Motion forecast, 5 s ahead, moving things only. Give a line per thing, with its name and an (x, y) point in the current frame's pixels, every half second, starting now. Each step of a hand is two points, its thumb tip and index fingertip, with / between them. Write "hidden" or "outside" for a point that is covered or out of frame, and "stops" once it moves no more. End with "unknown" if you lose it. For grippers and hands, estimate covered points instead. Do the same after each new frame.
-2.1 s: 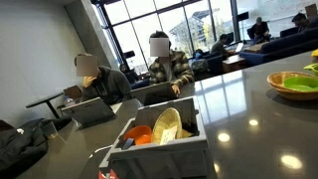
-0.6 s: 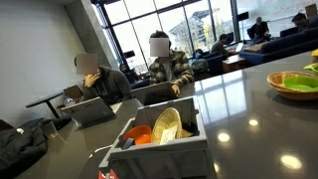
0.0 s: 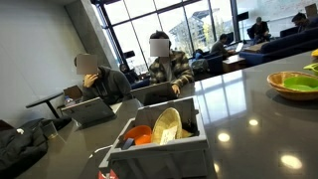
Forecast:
paper plate with food: hidden hidden hidden hidden hidden hidden (238, 25) (213, 32) (189, 40) (167, 48) (143, 57)
white cup: hidden hidden hidden hidden (289, 23) (256, 33) (224, 42) (203, 49) (191, 53) hidden hidden
hand (person in black jacket) on the left: outside outside outside outside (292, 19)/(285, 20) (259, 28)/(253, 30) (226, 37)/(220, 39) (205, 44)/(200, 46) (193, 49)/(188, 50) outside outside
hand (person in black jacket) on the right: outside outside outside outside outside outside (243, 23)/(238, 28) (217, 30)/(213, 35) (192, 38)/(188, 43) (169, 47)/(164, 51) (144, 56)/(140, 59)

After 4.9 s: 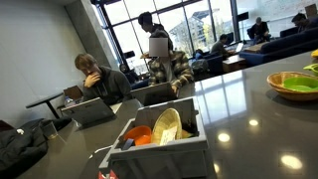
paper plate with food: (147, 55) (115, 66) (87, 74) (62, 84) (33, 92) (16, 97) hidden hidden hidden hidden (3, 101)
white cup: hidden hidden hidden (66, 97) (40, 108) (17, 118) hidden hidden hidden hidden hidden
hand (person in black jacket) on the left: outside outside outside outside (41, 103)/(35, 105) (18, 112)/(9, 116) outside outside outside outside outside
hand (person in black jacket) on the right: (148, 54)/(144, 58) (119, 64)/(115, 68) outside (64, 82)/(59, 86) (38, 90)/(31, 94) (23, 94)/(16, 99) outside outside outside outside (6, 101)/(10, 104)

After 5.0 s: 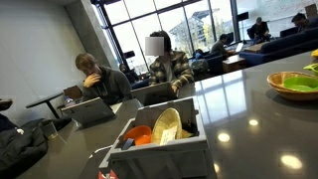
paper plate with food: (3, 101) (27, 94) (50, 89) hidden hidden hidden hidden hidden hidden hidden hidden
white cup: hidden (25, 117) (59, 103) hidden hidden hidden hidden hidden hidden hidden hidden
hand (person in black jacket) on the left: outside (22, 110)/(24, 113) (58, 97)/(61, 99) outside outside outside outside outside outside outside outside
hand (person in black jacket) on the right: (6, 101)/(10, 104) (26, 94)/(31, 97) (48, 89)/(51, 91) outside outside outside outside outside outside outside outside

